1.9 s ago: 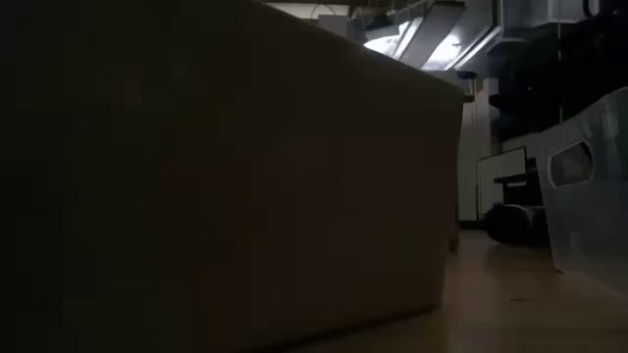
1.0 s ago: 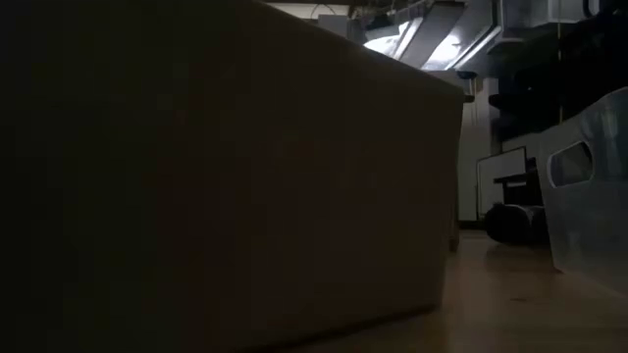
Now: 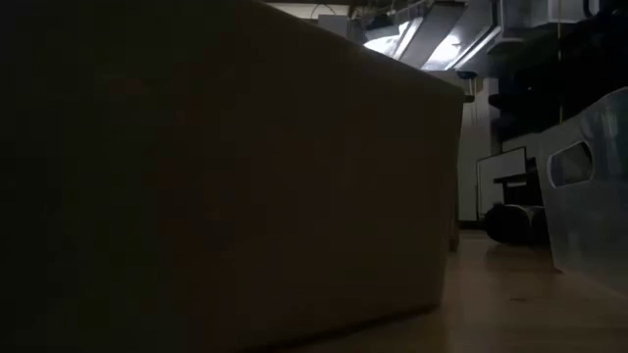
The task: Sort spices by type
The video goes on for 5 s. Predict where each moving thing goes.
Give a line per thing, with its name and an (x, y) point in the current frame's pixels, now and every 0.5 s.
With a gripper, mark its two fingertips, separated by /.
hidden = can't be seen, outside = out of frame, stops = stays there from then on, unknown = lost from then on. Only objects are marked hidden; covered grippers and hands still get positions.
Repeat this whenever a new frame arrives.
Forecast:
right gripper: (489, 100)/(494, 126) (488, 98)/(494, 124) (488, 82)/(493, 111) (496, 44)/(491, 71) (493, 45)/(490, 71) (490, 55)/(489, 80) (491, 59)/(488, 82) (491, 64)/(488, 84) stops

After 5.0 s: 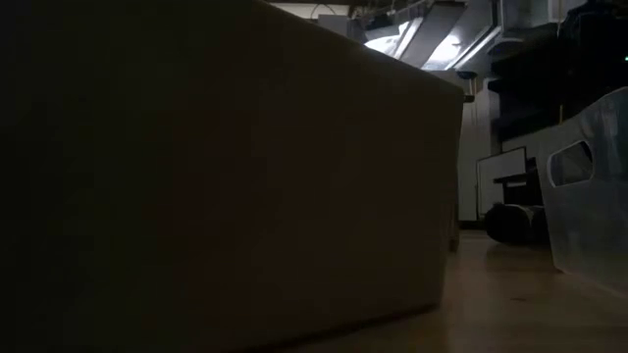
right gripper: (492, 67)/(488, 85) (492, 70)/(487, 88) (491, 73)/(487, 91) (491, 75)/(487, 92) (491, 75)/(487, 92) (491, 75)/(487, 92) (500, 71)/(499, 90) (511, 68)/(514, 86) (522, 64)/(530, 83) (523, 100)/(541, 114) (525, 137)/(552, 144)

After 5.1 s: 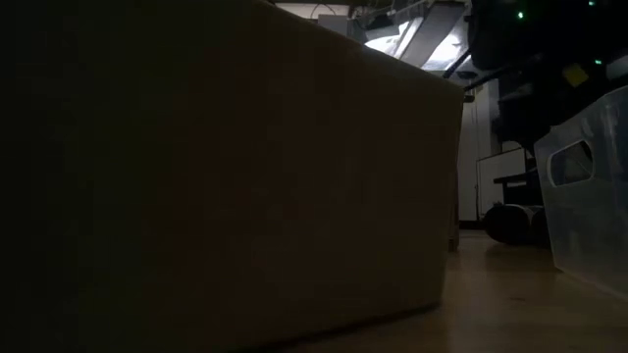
orange spice jar with black lid: hidden hidden hidden hidden hidden hidden hidden hidden (512, 122) (476, 82) (450, 66)
left gripper: outside outside outside outside outside outside outside outside outside (343, 44)/(353, 10) (366, 50)/(379, 17)
right gripper: (525, 147)/(554, 152) (539, 175)/(572, 175) (541, 184)/(577, 182) (542, 187)/(579, 185) (542, 188)/(579, 186) (544, 182)/(579, 180) (539, 167)/(573, 165) (529, 145)/(560, 144) (519, 121)/(542, 125) (471, 75)/(489, 86) (447, 56)/(464, 71)

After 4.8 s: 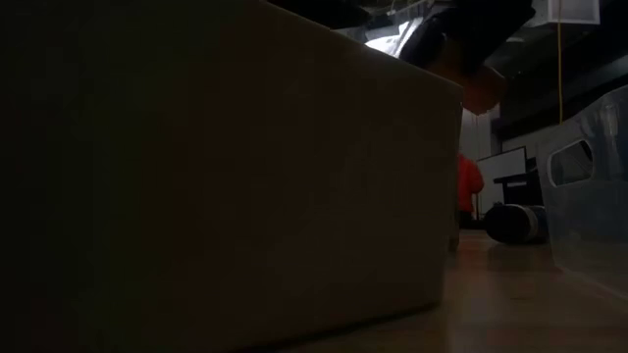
orange spice jar with black lid: (456, 69) (442, 62) (438, 59) (434, 56) (422, 46) (411, 37) (411, 36) (420, 20) hidden hidden hidden
left gripper: (358, 47)/(369, 17) (375, 53)/(390, 17) (381, 54)/(400, 16) (386, 56)/(406, 17) (391, 54)/(412, 16) (394, 51)/(417, 14) (396, 49)/(419, 15) (403, 24)/(425, 3) outside outside outside
right gripper: (451, 61)/(469, 76) (442, 51)/(458, 66) (438, 48)/(453, 63) (433, 44)/(448, 60) (423, 38)/(436, 54) (414, 33)/(425, 50) (414, 32)/(426, 48) (427, 6)/(444, 16) outside outside outside

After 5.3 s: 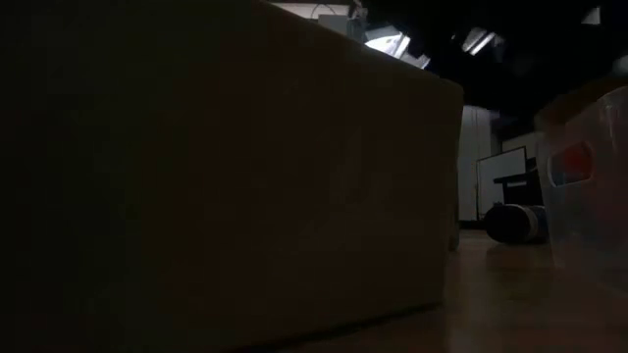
orange spice jar with black lid: (585, 153) (555, 169) (554, 172) (556, 175) stops
clear plastic bin: (601, 194) (575, 194) stops
left gripper: (554, 118)/(591, 98) (530, 127)/(574, 113) (528, 127)/(572, 115) (526, 126)/(576, 115) (522, 124)/(582, 113) (509, 110)/(579, 100) (493, 70)/(542, 57) (474, 33)/(501, 9) (444, 49)/(465, 7) (442, 51)/(460, 11) (441, 55)/(461, 18)
right gripper: outside outside outside outside outside outside outside (508, 140)/(544, 140) (500, 177)/(539, 177) (500, 203)/(536, 203) (506, 207)/(538, 207)

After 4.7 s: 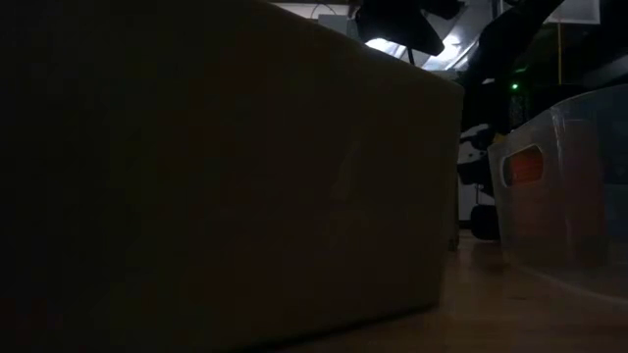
labelled spice jar with dark lid: (505, 222) (516, 212) (504, 166) (497, 146) (490, 126) (482, 109) (469, 100) (463, 96) (464, 95) hidden hidden
left gripper: (441, 52)/(458, 13) (441, 58)/(462, 22) (439, 75)/(458, 43) (433, 78)/(458, 55) (427, 81)/(457, 66) (424, 85)/(457, 75) (433, 91)/(463, 75) (438, 93)/(465, 75) (440, 93)/(464, 76) outside outside
right gripper: (500, 214)/(535, 214) (510, 203)/(540, 203) (498, 157)/(528, 157) (492, 138)/(522, 139) (486, 118)/(515, 120) (479, 101)/(508, 104) (469, 93)/(496, 94) (465, 90)/(491, 90) (466, 80)/(497, 88) (476, 69)/(496, 60) (487, 63)/(491, 27)

